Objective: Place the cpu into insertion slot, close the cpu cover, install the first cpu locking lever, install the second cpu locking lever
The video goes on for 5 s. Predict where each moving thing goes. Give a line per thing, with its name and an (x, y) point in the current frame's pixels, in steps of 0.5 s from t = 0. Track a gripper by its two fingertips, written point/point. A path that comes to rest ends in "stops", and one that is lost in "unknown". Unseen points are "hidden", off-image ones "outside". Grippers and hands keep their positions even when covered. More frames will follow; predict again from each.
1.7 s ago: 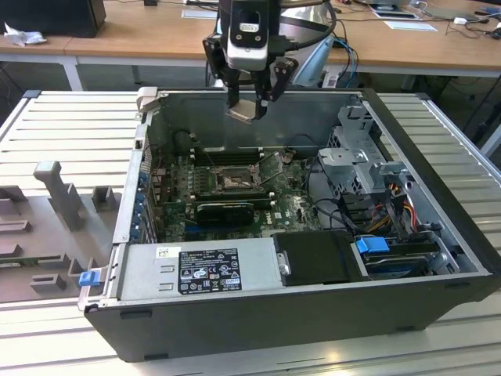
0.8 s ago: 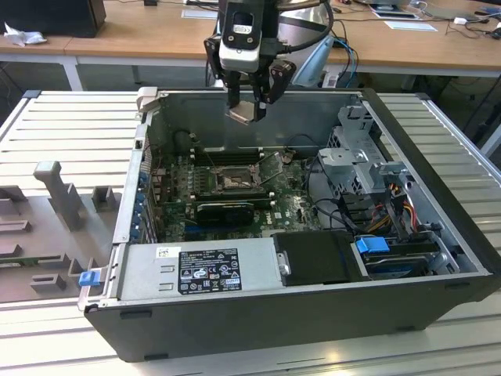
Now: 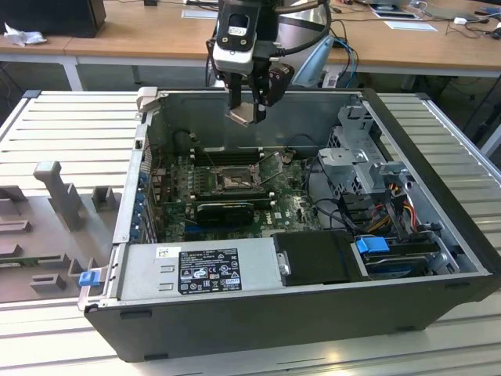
silver square CPU chip: (246, 114) (246, 114) (246, 114) (247, 114) (247, 116) (248, 117) (249, 119) (250, 121) (250, 124) (250, 127) (250, 131)
gripper: (257, 121)/(237, 109) (257, 122)/(238, 110) (257, 123)/(239, 110) (257, 123)/(239, 110) (256, 124)/(241, 110) (256, 125)/(243, 111) (255, 127)/(244, 111) (255, 129)/(245, 113) (253, 133)/(247, 117) (252, 137)/(247, 121) (252, 140)/(247, 123)

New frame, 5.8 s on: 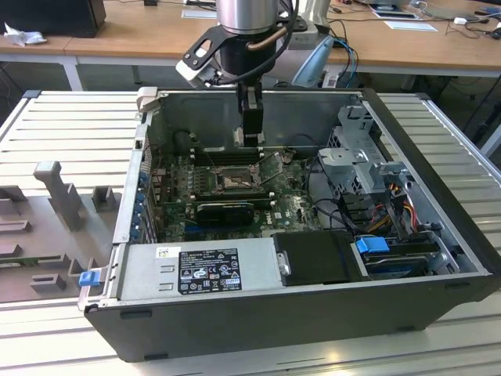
silver square CPU chip: (250, 136) (248, 141) (247, 146) (246, 149) (245, 152) (244, 155) (244, 158) (243, 159) stops
gripper: (250, 147)/(248, 130) (249, 151)/(247, 135) (248, 156)/(245, 139) (247, 158)/(245, 142) (246, 163)/(244, 146) (245, 166)/(243, 150) (245, 168)/(242, 152) stops

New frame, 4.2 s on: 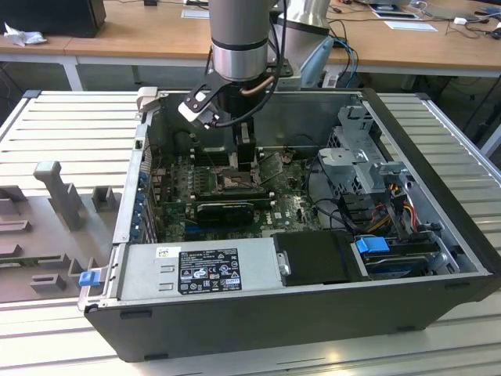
silver square CPU chip: (243, 161) (243, 161) (243, 163) (243, 164) (242, 166) (242, 167) (240, 170) (238, 172) (237, 175) stops
gripper: (244, 171)/(242, 154) (244, 171)/(242, 155) (244, 172)/(242, 156) (243, 174)/(241, 158) (243, 177)/(241, 161) (241, 178)/(239, 162) (239, 179)/(238, 162) (238, 183)/(237, 166) (237, 186)/(235, 170) stops

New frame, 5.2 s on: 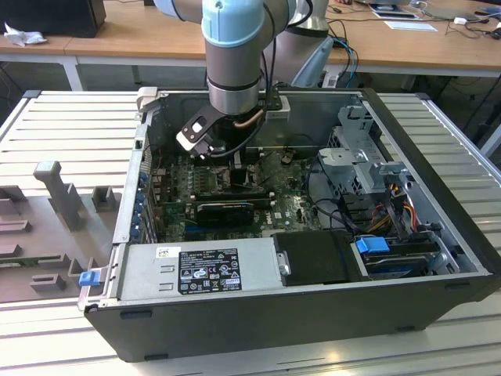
gripper: (236, 188)/(235, 172) (237, 188)/(236, 172) (237, 189)/(236, 172) (237, 189)/(236, 172) (237, 189)/(236, 170) (238, 188)/(236, 170) (239, 184)/(237, 167) (238, 180)/(237, 173) (238, 176)/(238, 176) stops

